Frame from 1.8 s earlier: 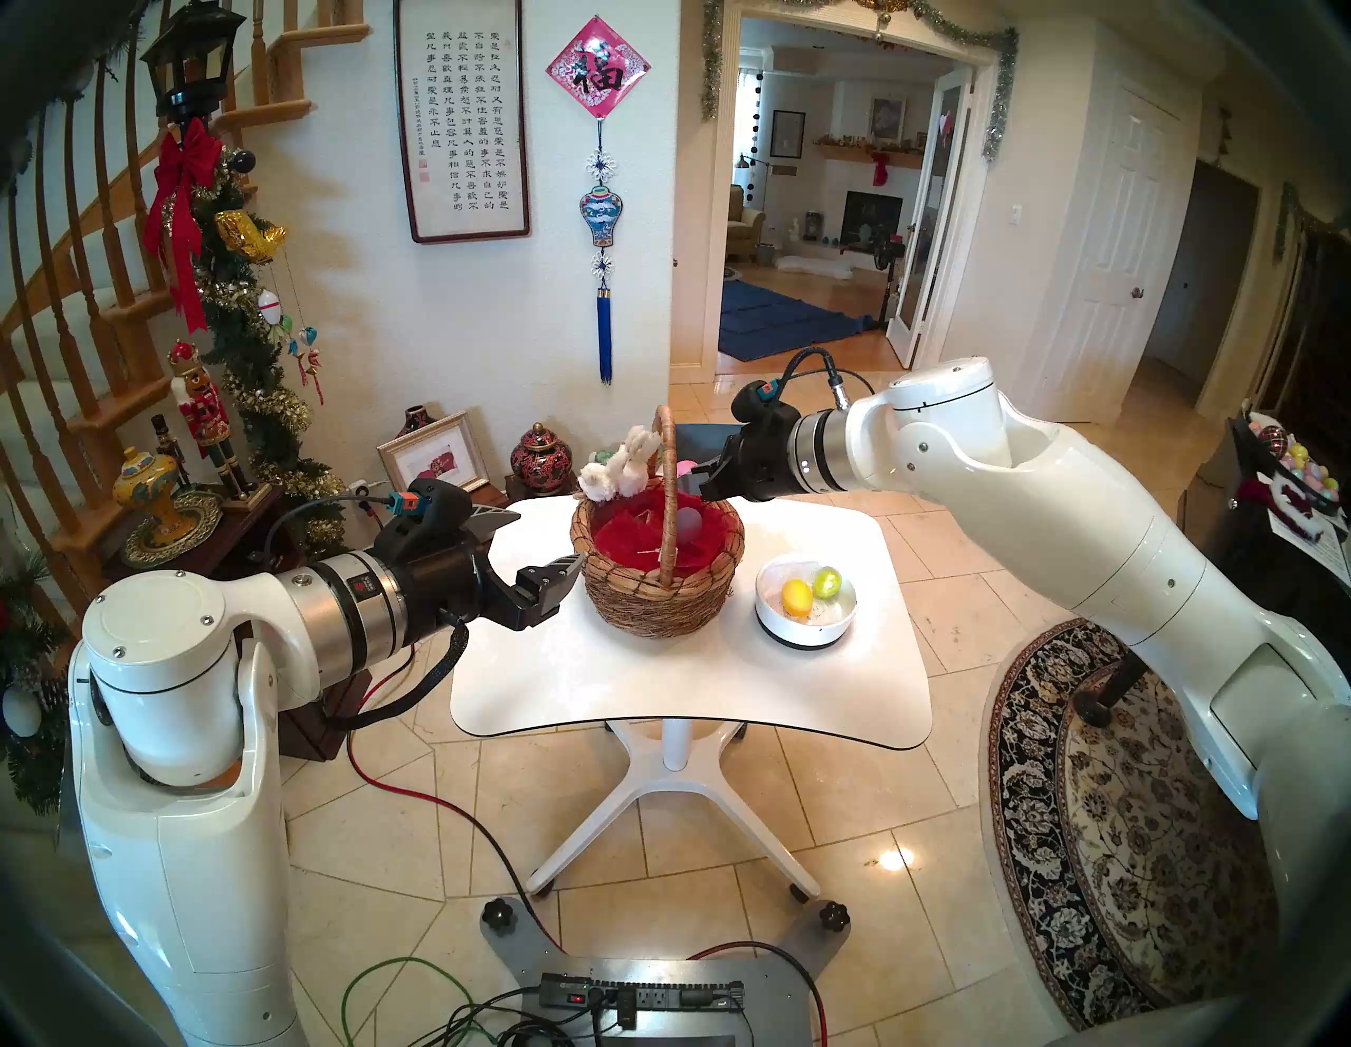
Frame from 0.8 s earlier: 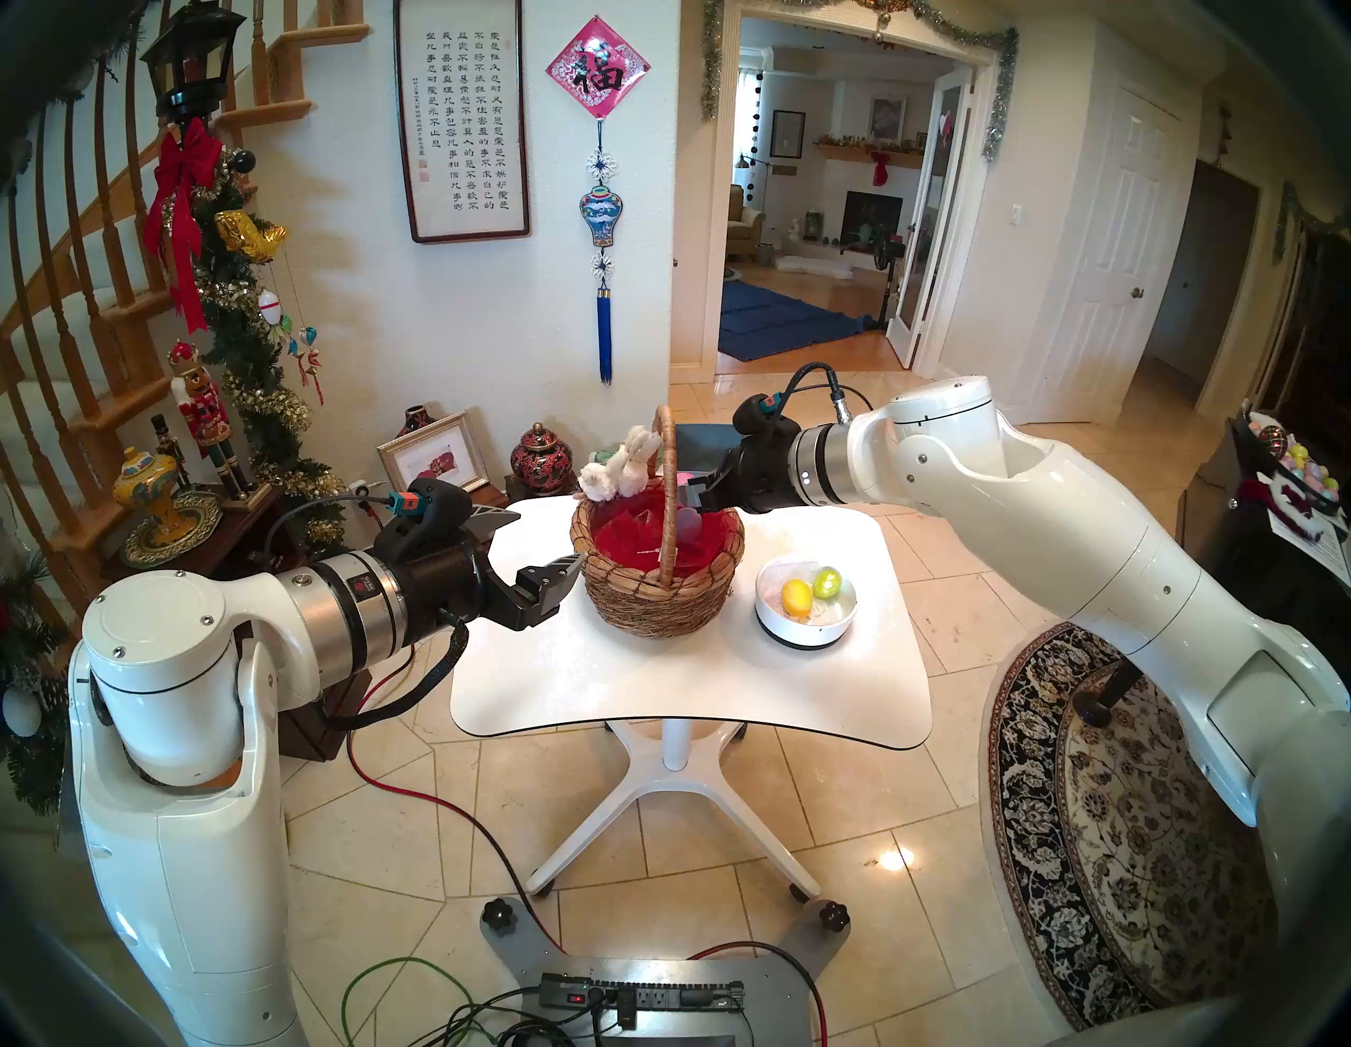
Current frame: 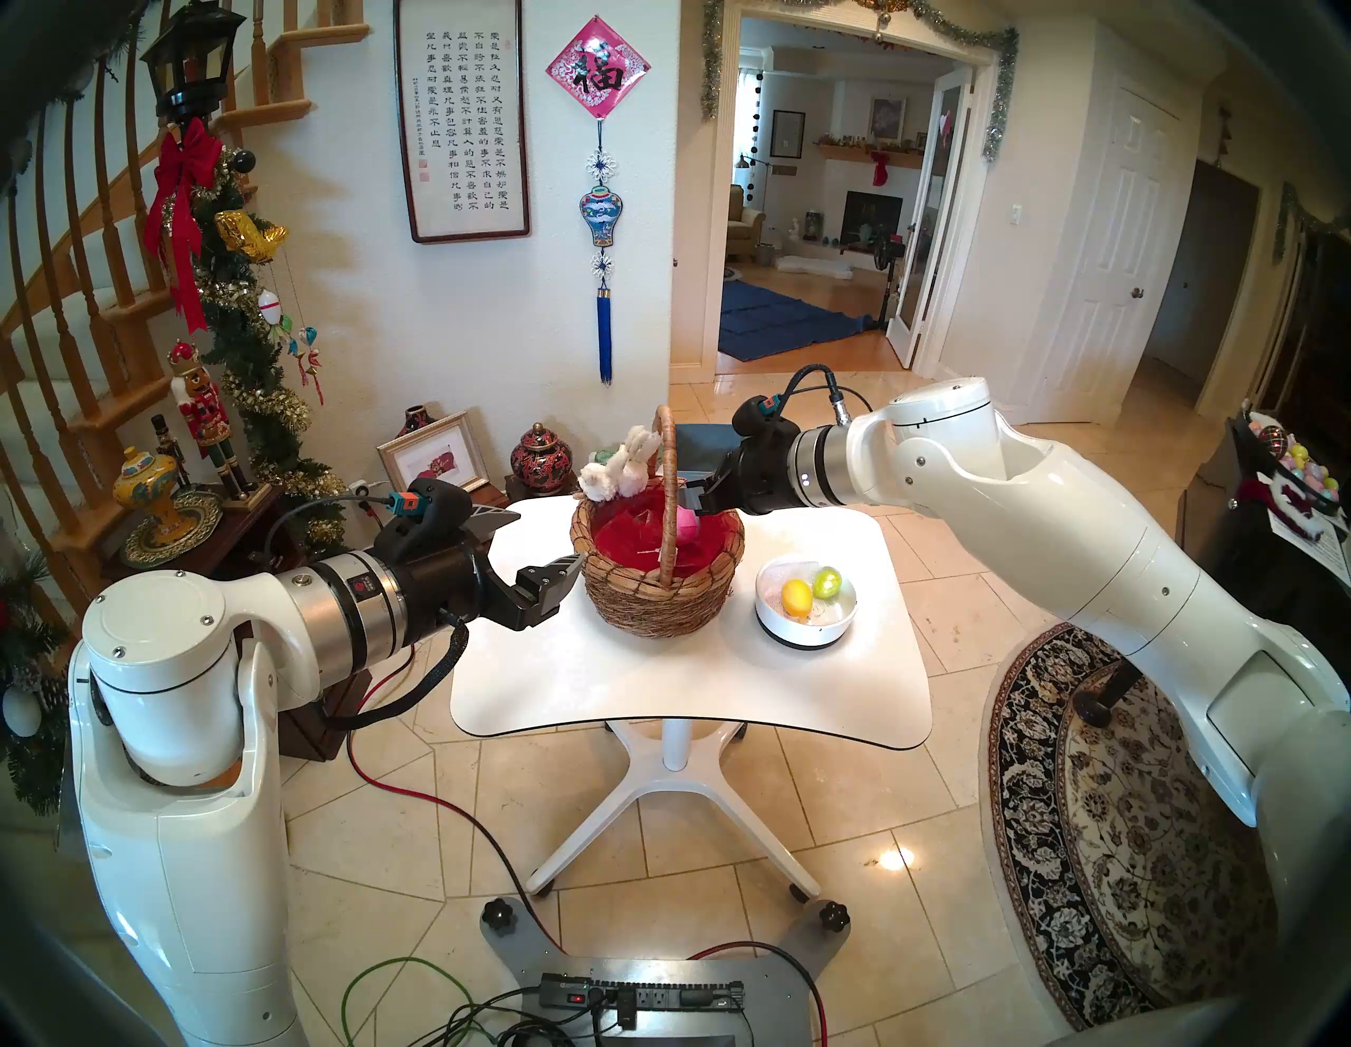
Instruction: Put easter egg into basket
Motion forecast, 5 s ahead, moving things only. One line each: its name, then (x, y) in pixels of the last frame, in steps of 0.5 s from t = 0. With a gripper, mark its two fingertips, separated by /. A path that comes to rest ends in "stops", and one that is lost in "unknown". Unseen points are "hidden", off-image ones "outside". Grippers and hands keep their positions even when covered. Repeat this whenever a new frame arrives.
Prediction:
robot's right gripper: (724, 477)/(696, 491) (735, 476)/(706, 491) (759, 479)/(729, 494) (783, 496)/(752, 512) (817, 519)/(783, 532) (833, 549)/(799, 560) (846, 572)/(810, 582) (844, 590)/(808, 601) (833, 594)/(798, 606) (824, 585)/(789, 597) (824, 583)/(789, 597)

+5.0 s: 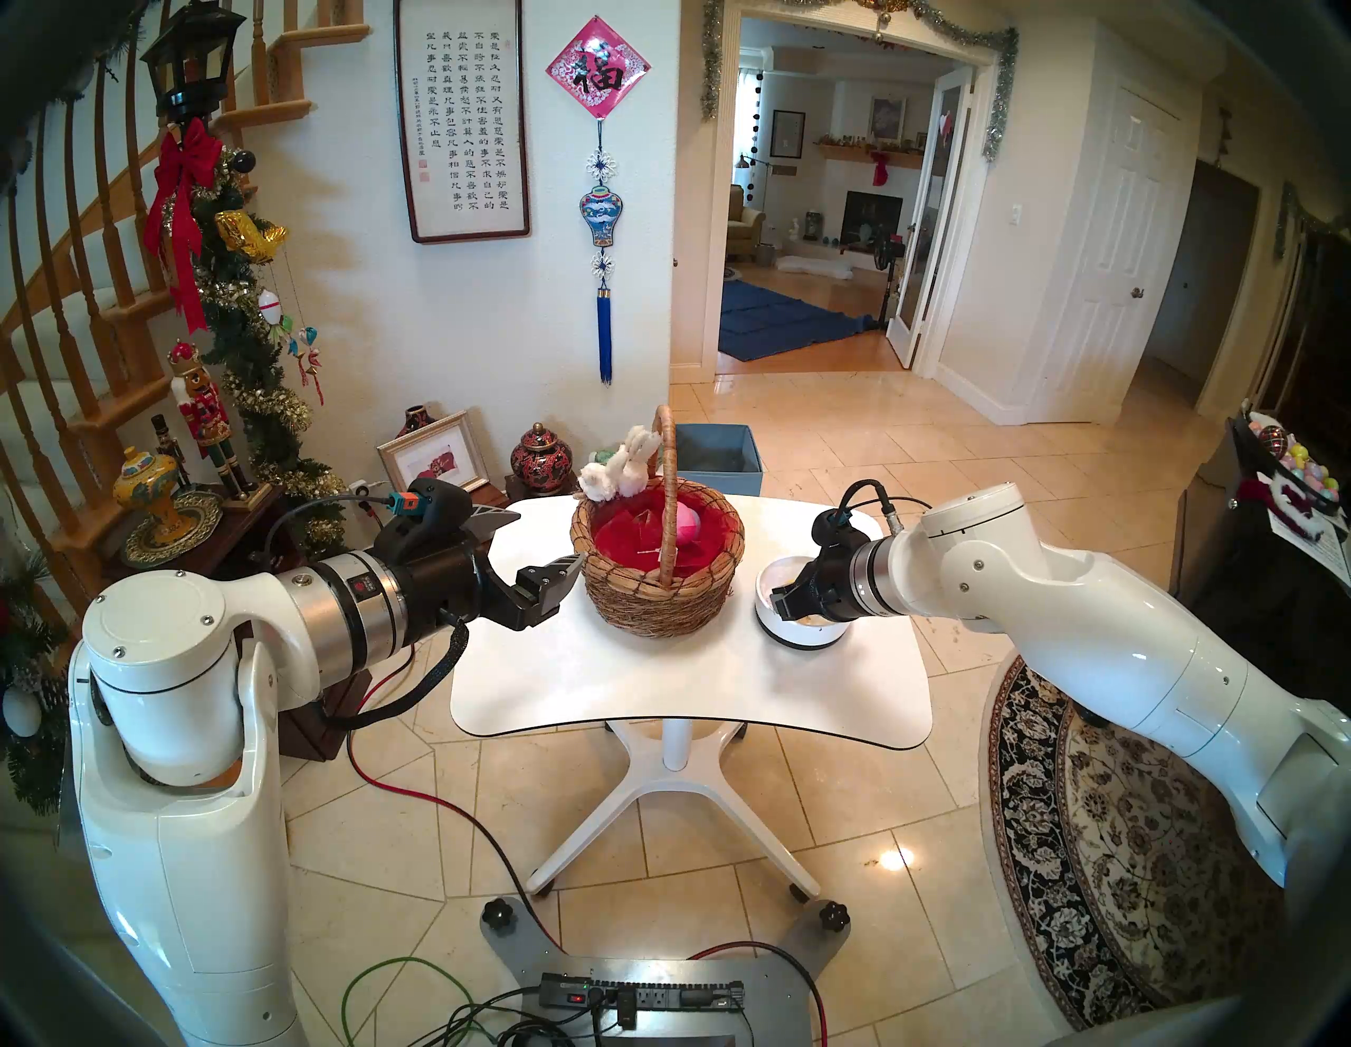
yellow egg: (796, 597) (796, 597) (796, 597) (794, 597) (789, 597) (795, 579) (805, 555) (807, 523) (768, 499) (721, 476) (689, 457)
robot's right gripper: (824, 583)/(789, 597) (831, 586)/(795, 599) (834, 589)/(797, 602) (828, 589)/(791, 602) (816, 592)/(792, 600) (824, 581)/(800, 590) (836, 568)/(811, 578) (843, 511)/(818, 522) (804, 484)/(780, 496) (756, 463)/(733, 477) (725, 445)/(703, 461)

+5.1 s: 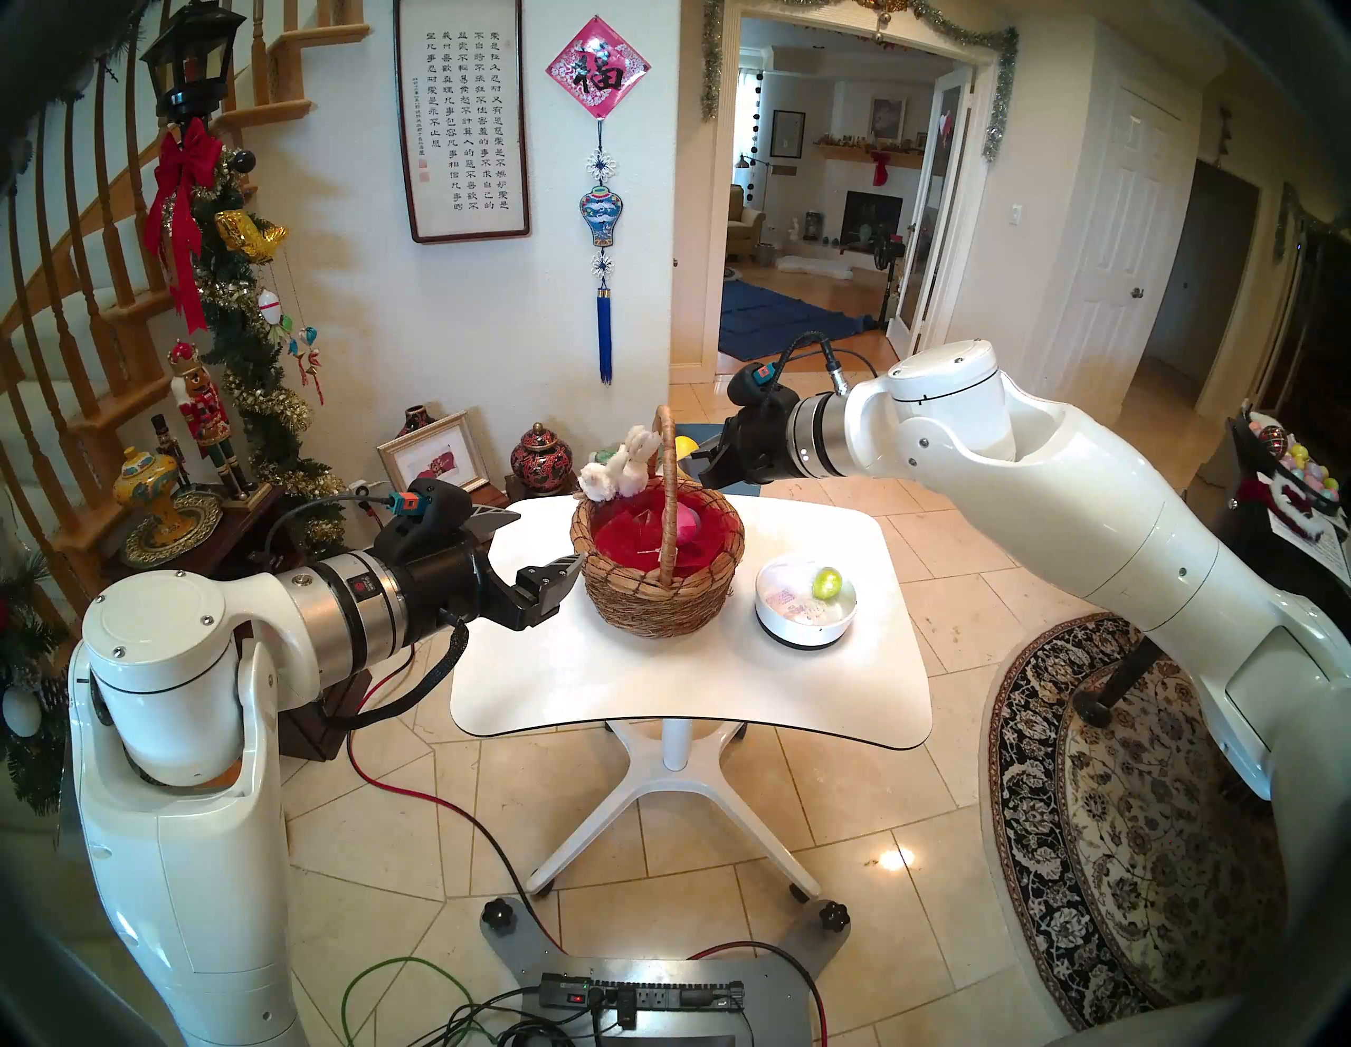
yellow egg: (684, 454) (671, 458) (667, 469) (660, 476) (654, 484) (647, 490) (644, 493) (641, 495) (636, 512) (629, 538) (629, 538)
robot's right gripper: (723, 443)/(701, 458) (713, 450)/(691, 463) (711, 461)/(690, 473) (705, 470)/(685, 480) (695, 479)/(676, 489) (686, 480)/(667, 489) (682, 483)/(662, 492) (682, 487)/(662, 497) (683, 487)/(662, 496) (686, 484)/(662, 496) (720, 472)/(695, 484)

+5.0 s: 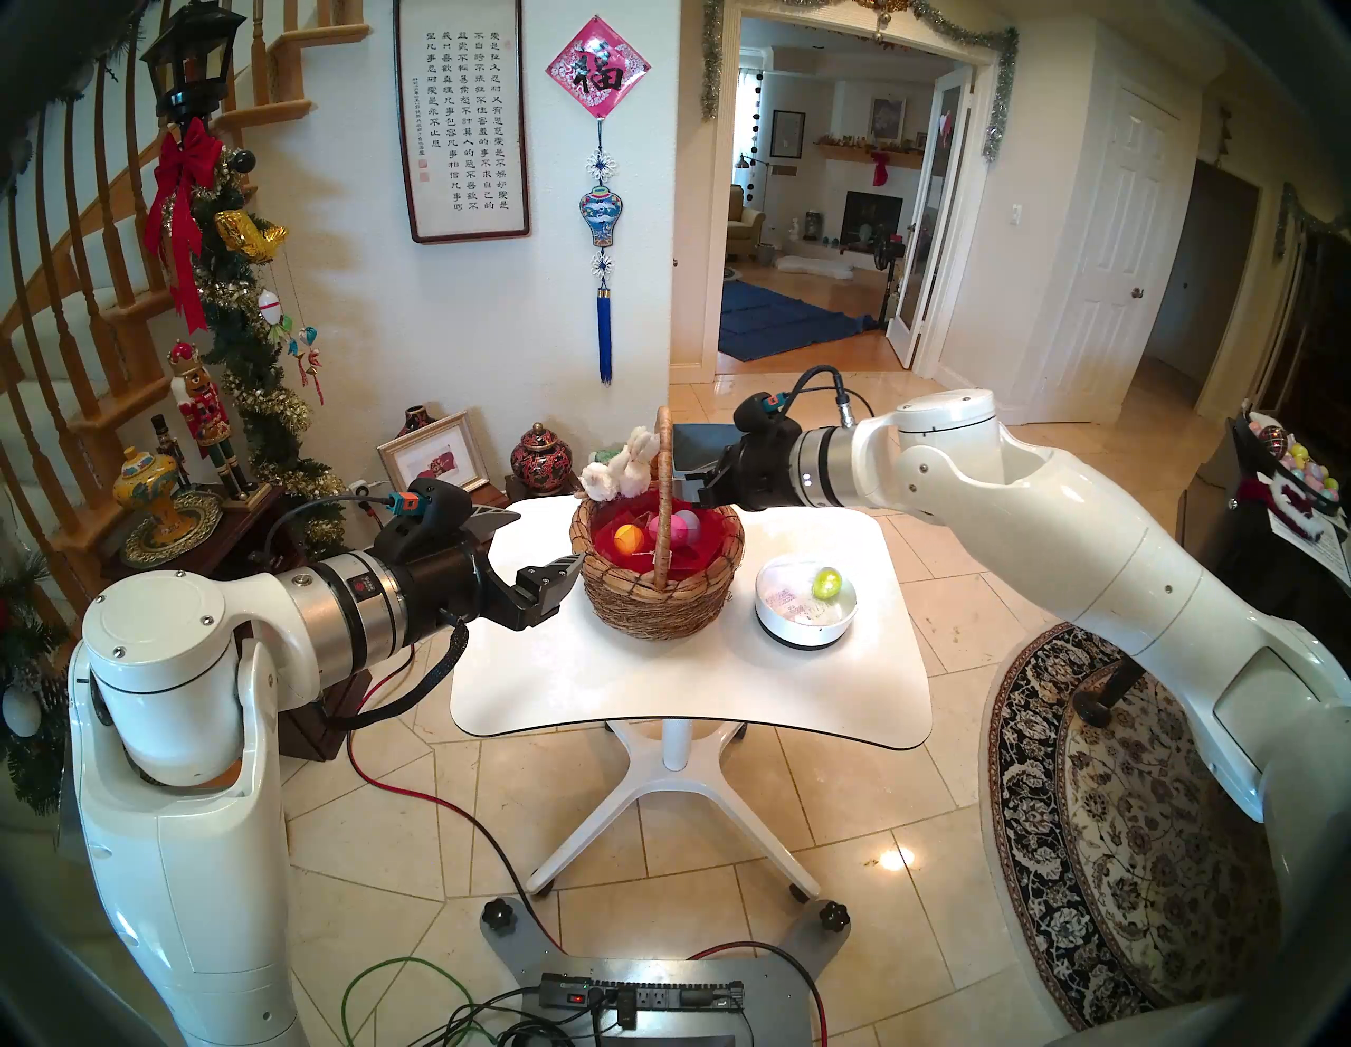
robot's right gripper: (720, 472)/(695, 484) (771, 478)/(744, 492) (813, 517)/(782, 530) (832, 547)/(795, 560) (841, 572)/(803, 582) (850, 586)/(802, 596) stops

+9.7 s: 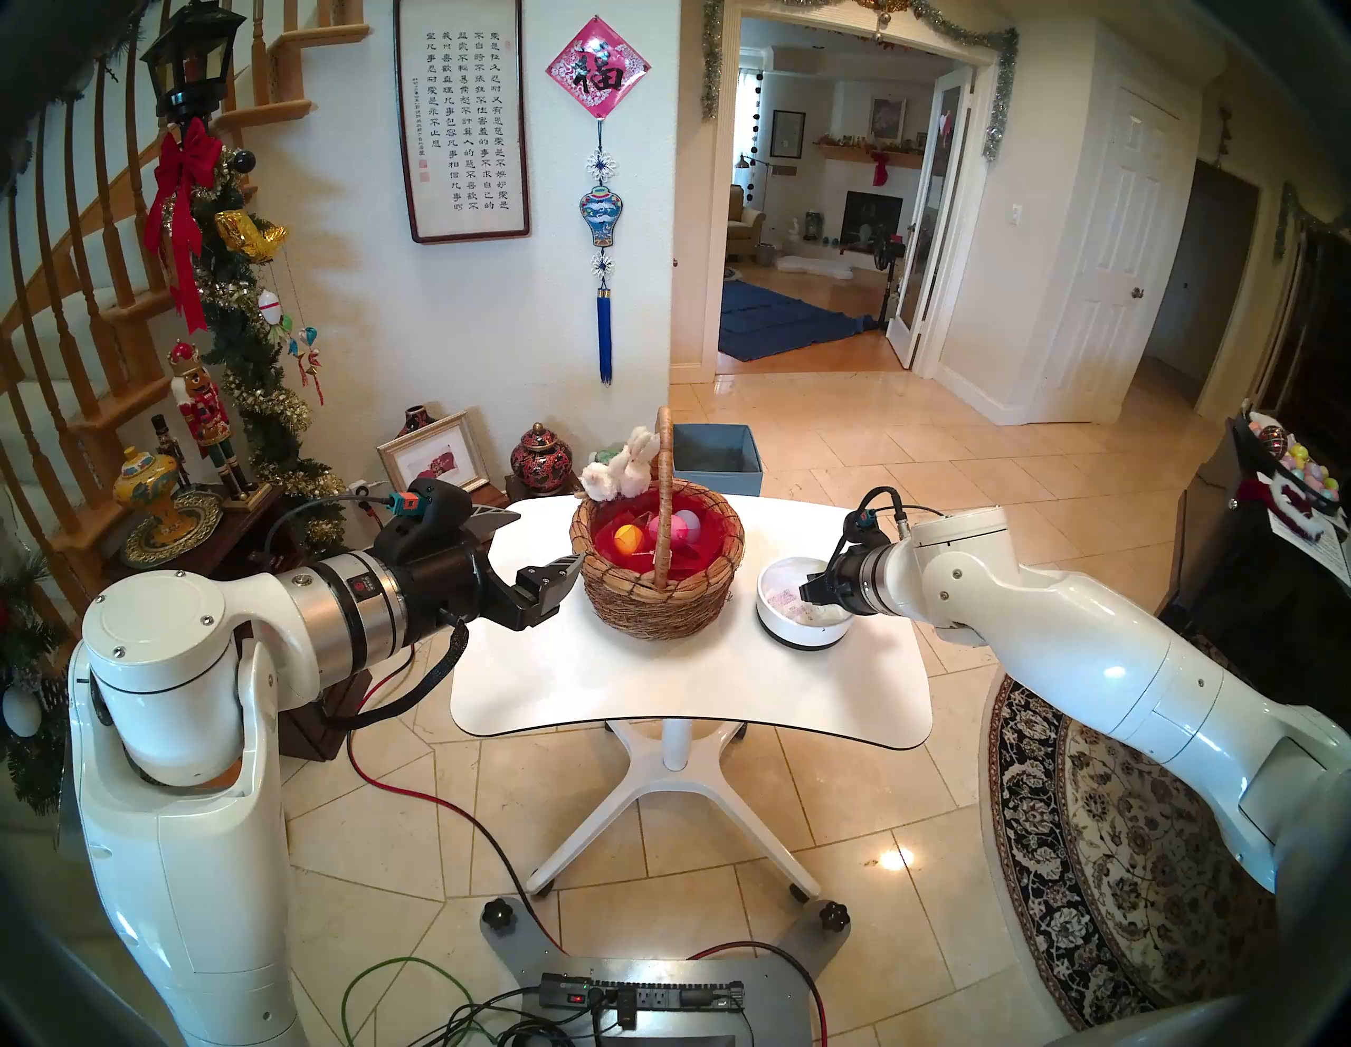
green egg: hidden hidden hidden (824, 584) (825, 572) (827, 557) (822, 539) (812, 518) (802, 498) (761, 493) (719, 488)
robot's right gripper: (857, 579)/(823, 585) (854, 582)/(821, 588) (853, 585)/(822, 591) (852, 587)/(829, 592) (853, 575)/(830, 581) (859, 557)/(836, 564) (869, 546)/(845, 555) (872, 541)/(847, 550) (840, 493)/(817, 503) (767, 470)/(745, 481) (721, 480)/(701, 493)

